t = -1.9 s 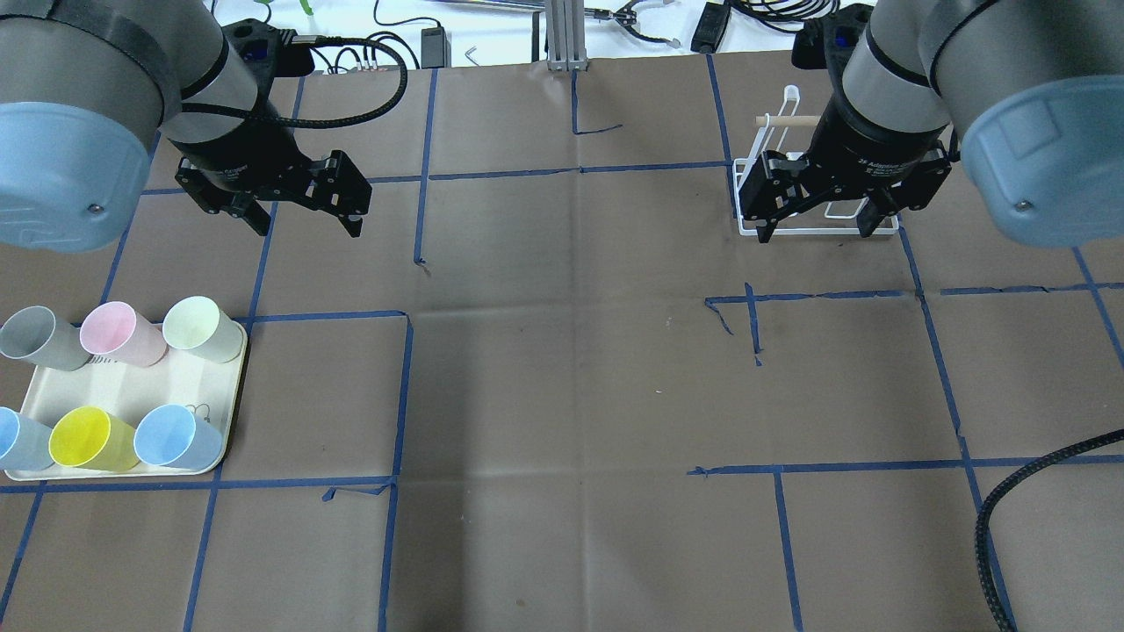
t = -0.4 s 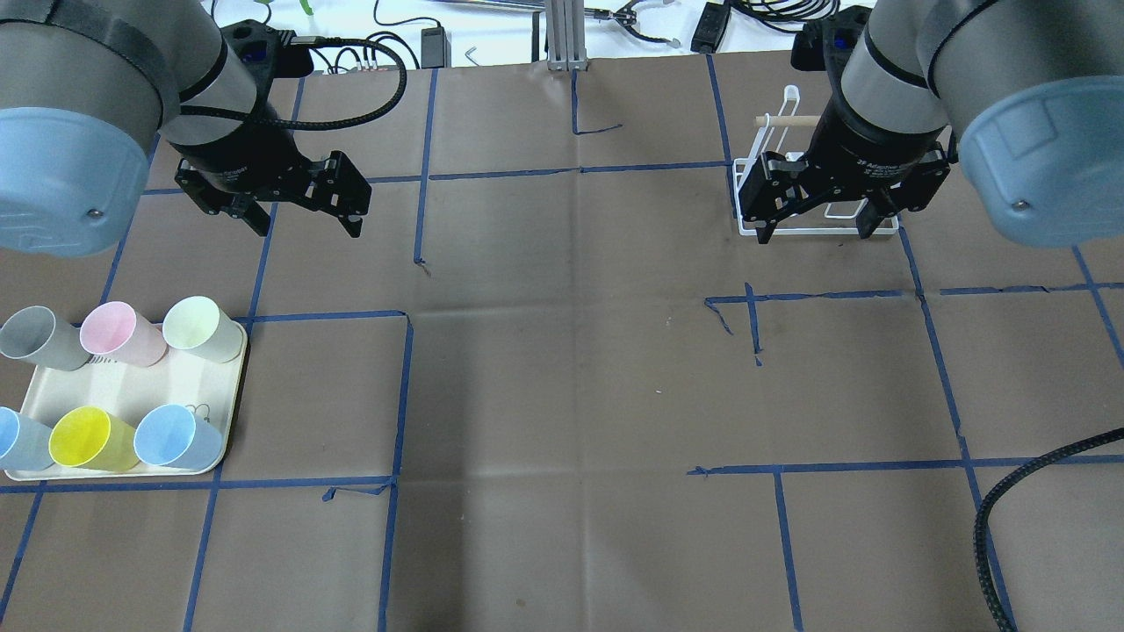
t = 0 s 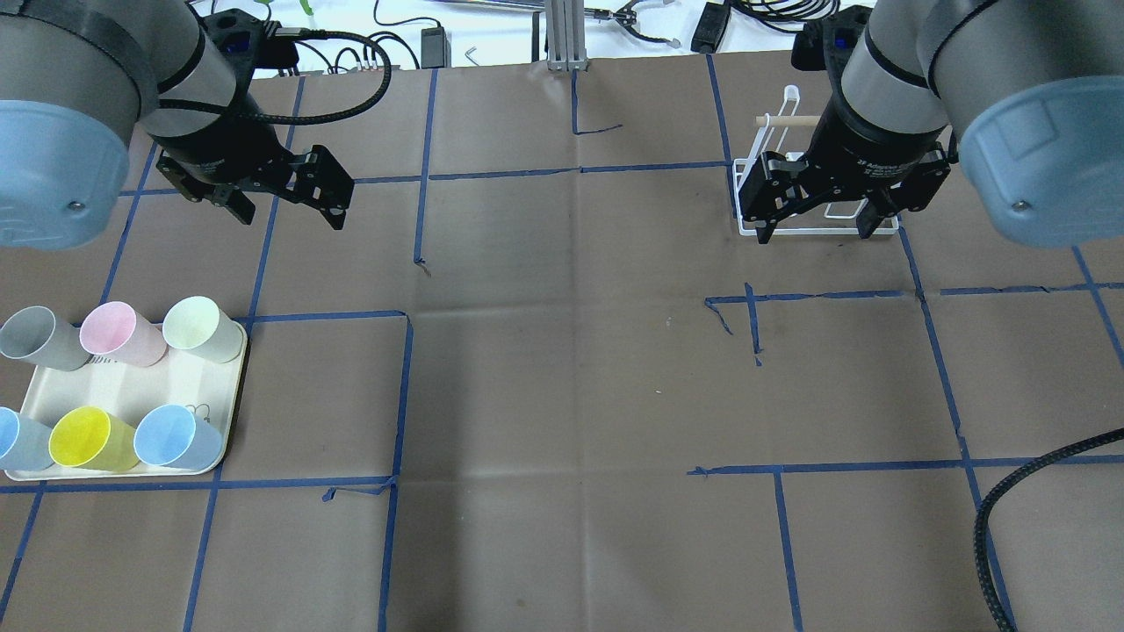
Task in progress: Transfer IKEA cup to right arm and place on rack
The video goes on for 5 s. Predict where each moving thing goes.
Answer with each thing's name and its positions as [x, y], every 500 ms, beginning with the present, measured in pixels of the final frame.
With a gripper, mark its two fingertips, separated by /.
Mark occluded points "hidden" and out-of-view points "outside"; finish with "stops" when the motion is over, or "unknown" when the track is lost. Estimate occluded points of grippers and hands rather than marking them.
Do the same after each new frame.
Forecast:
pale whitish-green cup: [204, 330] [204, 330] [204, 330] [204, 330] [204, 330] [204, 330] [204, 330] [204, 333] [203, 336] [196, 337] [170, 315]
robot's left gripper: [254, 218]/[337, 222] [148, 220]/[229, 216] [97, 247]/[176, 238] [138, 273]/[209, 262] [172, 302]/[238, 292] [184, 313]/[248, 305] [191, 325]/[254, 318] [190, 328]/[252, 321] [204, 329]/[240, 325] [214, 326]/[216, 326] [191, 315]/[193, 315]

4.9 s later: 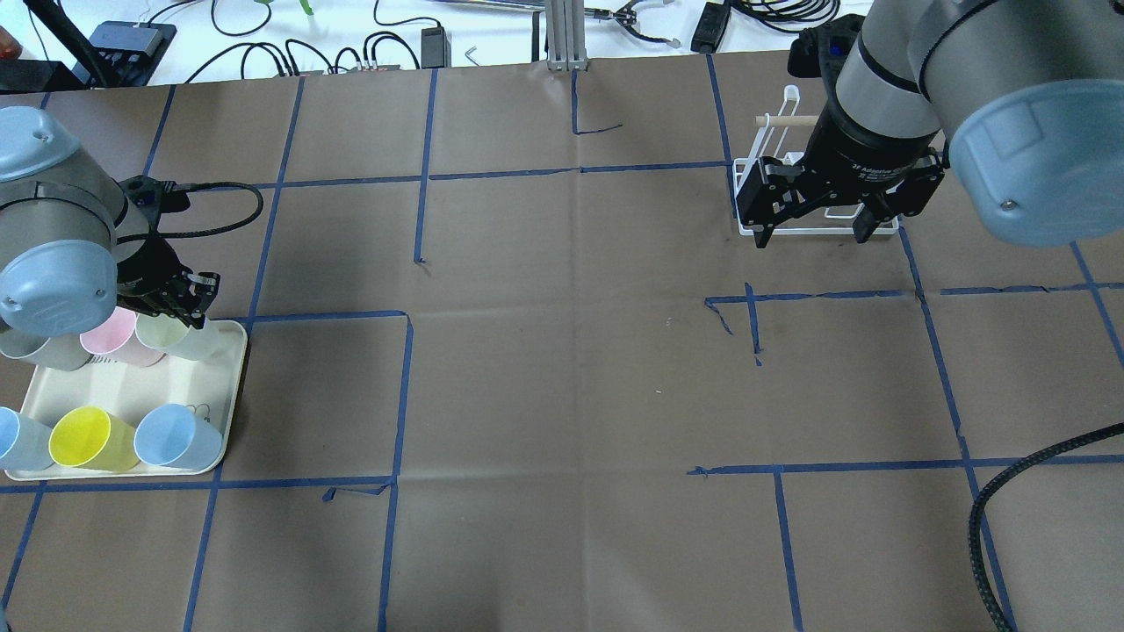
pale whitish-green cup: [179, 335] [146, 262] [165, 181] [235, 119] [307, 58] [399, 62] [487, 77] [524, 111] [541, 125] [547, 129] [548, 132]
robot's left gripper: [197, 323]/[199, 323] [166, 260]/[168, 260] [184, 170]/[186, 170] [252, 107]/[254, 107] [314, 62]/[315, 63] [392, 74]/[394, 75] [494, 111]/[496, 113] [526, 150]/[528, 152] [544, 160]/[546, 162] stops
robot's right gripper: [761, 241]/[852, 238] [758, 226]/[848, 222] [710, 168]/[791, 169] [671, 128]/[740, 155] [667, 91]/[708, 155] [681, 72]/[687, 154] [664, 75]/[656, 155] [642, 78]/[637, 155] [596, 91]/[596, 164] [588, 93]/[590, 164] [567, 83]/[571, 155]

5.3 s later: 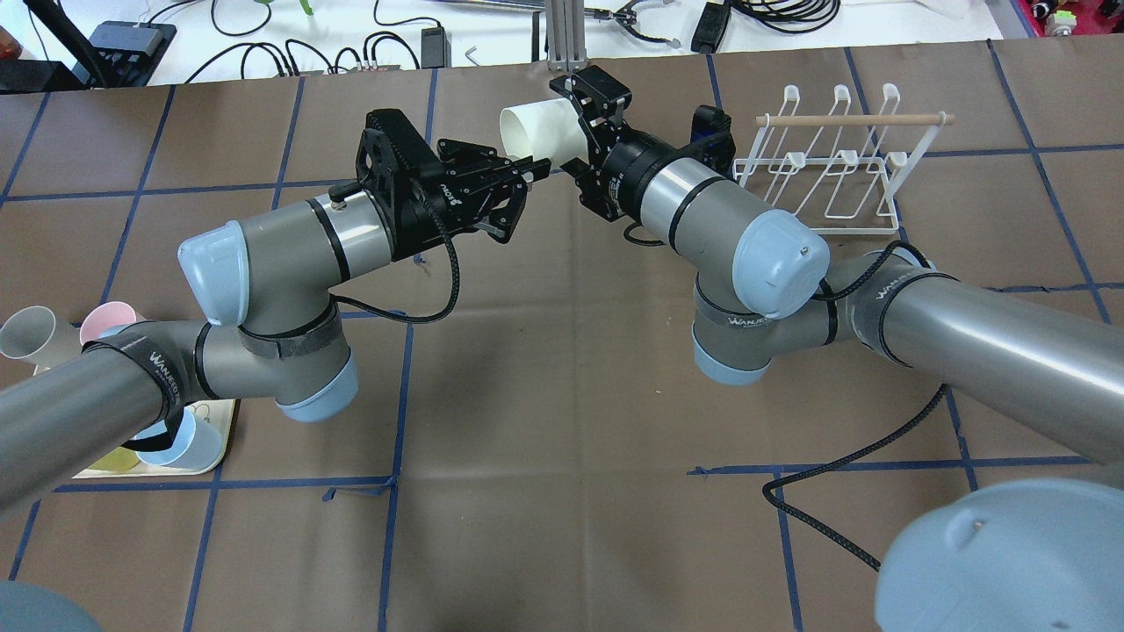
pale whitish-green cup: [548, 132] [548, 131] [546, 130] [544, 130] [546, 129] [553, 116] [626, 77] [715, 58] [799, 42] [806, 49] [801, 75]
robot's left gripper: [548, 163]/[549, 165] [548, 163]/[549, 165] [547, 162]/[548, 164] [540, 153]/[550, 164] [504, 132]/[549, 179] [429, 118]/[479, 163] [358, 77]/[414, 106] [308, 51]/[369, 60] [278, 117]/[345, 116] [259, 171]/[336, 165] [269, 179]/[350, 175]
robot's right gripper: [558, 84]/[564, 156] [554, 86]/[559, 156] [550, 93]/[554, 145] [549, 93]/[553, 145] [550, 92]/[554, 143] [562, 73]/[565, 126] [635, 30]/[642, 80] [716, 15]/[753, 40] [787, 2]/[836, 12] [789, 17]/[838, 18] [786, 36]/[835, 34]

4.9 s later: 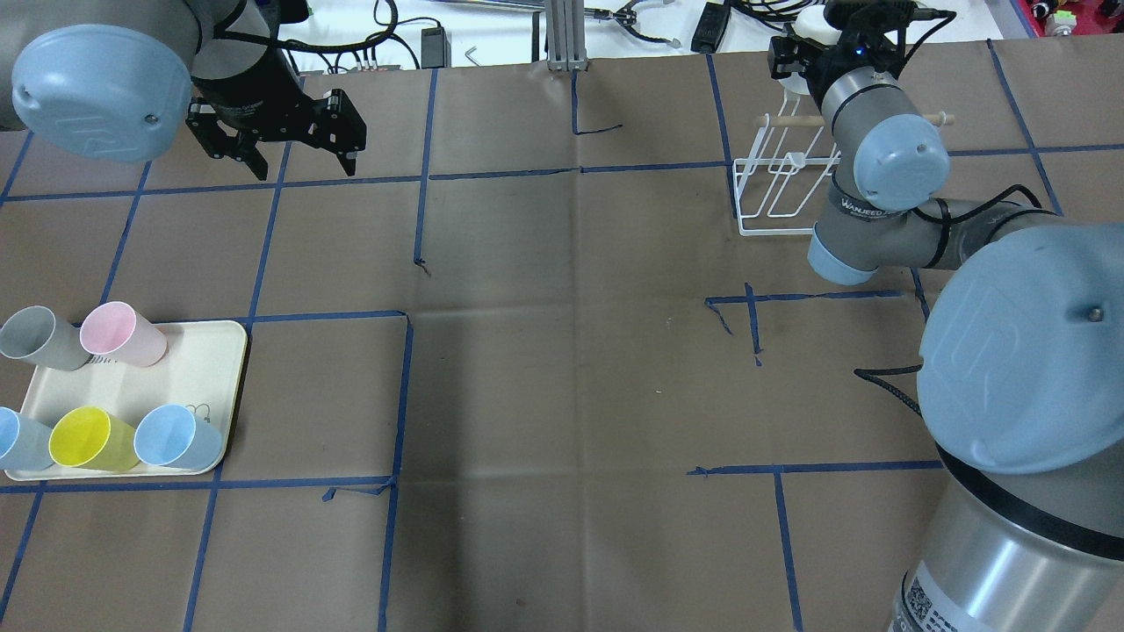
pale whitish-green cup: [804, 65] [791, 99] [784, 114] stops
light blue cup: [177, 439] [177, 439] [177, 439] [177, 439] [177, 439] [177, 439] [177, 439] [177, 439] [176, 441] [169, 437] [131, 401]
robot's left gripper: [267, 174]/[347, 170] [244, 203]/[326, 201] [153, 272]/[235, 272] [81, 351]/[161, 351] [94, 397]/[172, 397] [145, 417]/[215, 416] [164, 425]/[231, 424] [168, 429]/[234, 427] [175, 432]/[224, 430] [195, 432]/[197, 432] [154, 393]/[156, 393]
robot's right gripper: [789, 30]/[838, 28] [779, 54]/[826, 52] [770, 55]/[836, 53] [769, 8]/[841, 3] outside outside outside/[694, 19] [619, 5]/[660, 61] [611, 9]/[630, 79] [601, 20]/[613, 92] [595, 27]/[606, 100]

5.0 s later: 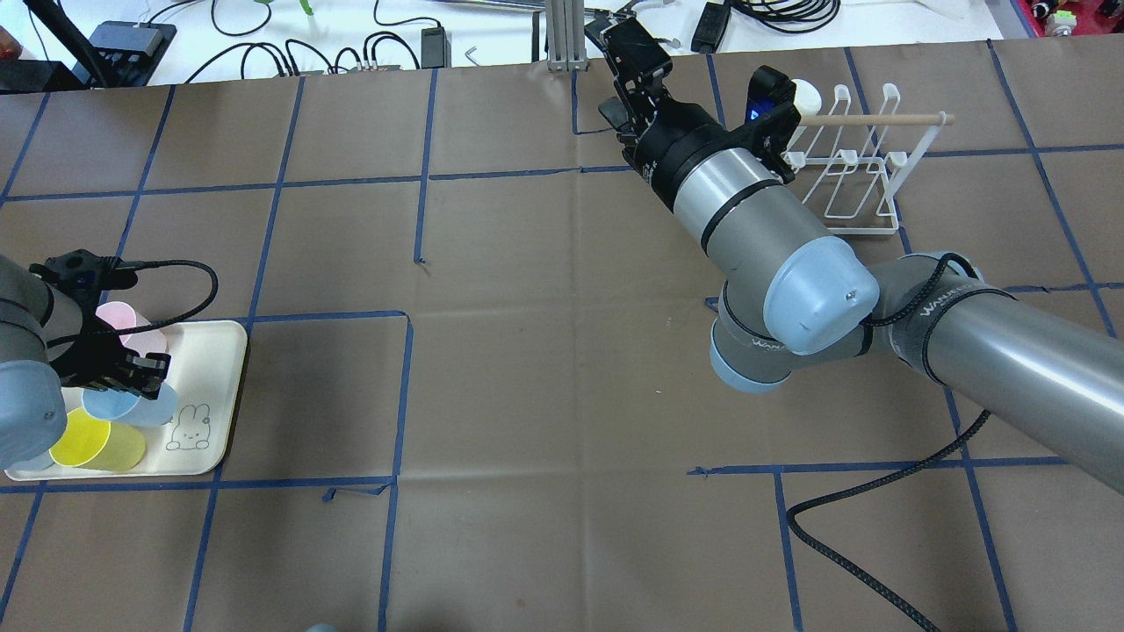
light blue cup: [130, 400] [82, 291] [85, 181] [206, 89] [320, 40] [420, 40] [509, 45] [549, 52] [559, 55] stops
robot's left gripper: [154, 392]/[155, 392] [105, 286]/[107, 286] [99, 169]/[101, 169] [209, 71]/[211, 71] [342, 29]/[343, 29] [443, 44]/[444, 44] [511, 68]/[512, 69] [567, 81]/[568, 82] stops
robot's right gripper: [595, 27]/[606, 100] [596, 26]/[607, 99] [596, 27]/[607, 100] [597, 29]/[608, 102] [598, 36]/[608, 109] [599, 38]/[608, 111] [600, 39]/[598, 115] [597, 39]/[593, 113] [599, 40]/[596, 114] [596, 28]/[593, 101] [588, 18]/[585, 92]

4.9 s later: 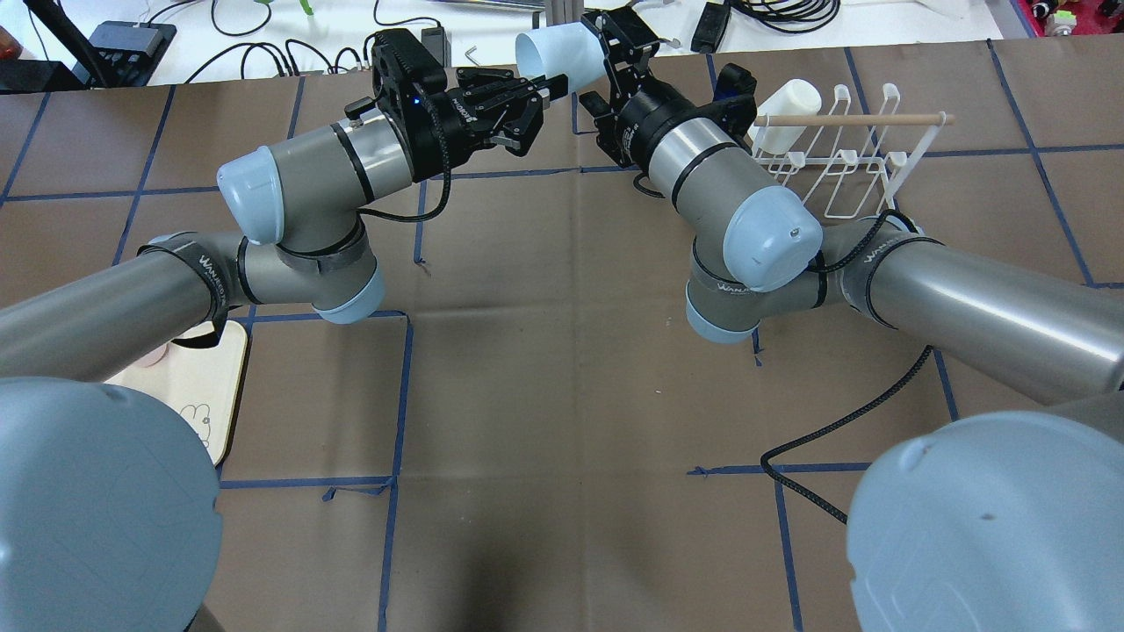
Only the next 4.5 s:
light blue cup: [564, 56] [564, 56] [564, 56] [564, 57] [563, 58] [562, 58] [565, 57] [595, 43] [658, 29] [757, 15]
robot's left gripper: [566, 81]/[566, 82] [566, 80]/[567, 81] [566, 80]/[567, 81] [566, 80]/[567, 81] [566, 80]/[567, 81] [560, 73]/[570, 82] [532, 62]/[568, 91] [451, 49]/[490, 80] [398, 29]/[438, 46] [362, 43]/[414, 36]
robot's right gripper: [591, 19]/[587, 93] [584, 18]/[581, 92] [574, 17]/[572, 91] [571, 16]/[570, 89] [567, 24]/[567, 78] [567, 25]/[567, 79] [568, 23]/[567, 78] [588, 11]/[587, 65] outside/[674, 31] outside

